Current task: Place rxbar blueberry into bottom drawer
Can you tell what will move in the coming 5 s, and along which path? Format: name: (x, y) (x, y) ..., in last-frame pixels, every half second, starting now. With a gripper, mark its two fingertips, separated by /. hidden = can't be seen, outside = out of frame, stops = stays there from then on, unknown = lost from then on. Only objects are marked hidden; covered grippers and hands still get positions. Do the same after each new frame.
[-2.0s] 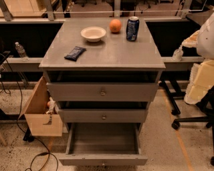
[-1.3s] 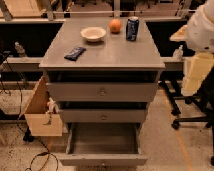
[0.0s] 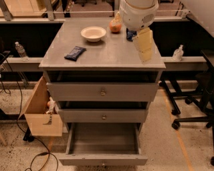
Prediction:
robot gripper with yellow fingers: (111, 24)/(146, 62) (100, 21)/(136, 52) (85, 21)/(121, 48) (69, 23)/(103, 47) (64, 27)/(91, 53) (59, 31)/(83, 56) (57, 35)/(82, 57) (58, 36)/(82, 59) (60, 38)/(82, 61) (61, 39)/(82, 63) (61, 39)/(82, 64)

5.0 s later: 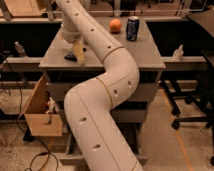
dark blue snack bar: (75, 54) (75, 54) (75, 54) (76, 54) (77, 54) (77, 54) (77, 54) (75, 51) (76, 48) (79, 45) (82, 42)
robot gripper with yellow fingers: (61, 39)/(82, 64) (61, 42)/(82, 64) (65, 49)/(82, 64) (68, 54)/(81, 64) (70, 56)/(80, 64) (70, 56)/(79, 63) (70, 56)/(77, 62) (69, 54)/(72, 57) (70, 50)/(72, 52) (73, 45)/(74, 46) (75, 39)/(77, 41)

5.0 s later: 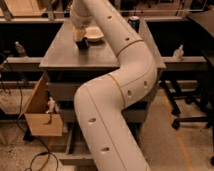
dark blue snack bar: (82, 42) (85, 39) (83, 36) (82, 39) (81, 46) (79, 46) (76, 45) (75, 43) (72, 39) (72, 40) (73, 42)
robot gripper with yellow fingers: (75, 39)/(77, 41) (78, 32)/(80, 34) (76, 28)/(78, 30) (76, 32)/(78, 33) (74, 39)/(76, 40) (70, 40)/(72, 41) (68, 38)/(70, 39) (67, 35)/(69, 36) (63, 29)/(66, 30) (63, 30)/(66, 31) (65, 32)/(68, 34)

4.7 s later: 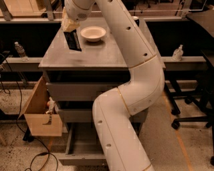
dark blue snack bar: (72, 40) (74, 42) (76, 45) (75, 46) (72, 49) (68, 52) (64, 55) (62, 59) (62, 58) (63, 55) (65, 48)
robot gripper with yellow fingers: (63, 30)/(66, 31) (65, 33)/(68, 35) (68, 36)/(70, 38) (67, 37)/(69, 38) (63, 39)/(66, 41) (58, 42)/(61, 44) (53, 46)/(57, 48) (51, 51)/(55, 53) (52, 50)/(55, 52) (53, 46)/(56, 48) (54, 39)/(58, 41)

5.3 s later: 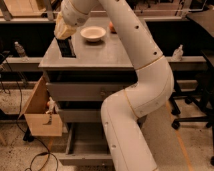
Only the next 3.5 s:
dark blue snack bar: (66, 46) (67, 43) (68, 40) (69, 37) (68, 35) (68, 38) (68, 41) (62, 53)
robot gripper with yellow fingers: (56, 37)/(59, 39) (58, 34)/(61, 35) (59, 31)/(62, 33) (60, 29)/(63, 30) (60, 27)/(63, 29) (60, 29)/(63, 30) (60, 31)/(63, 32) (56, 17)/(66, 40)

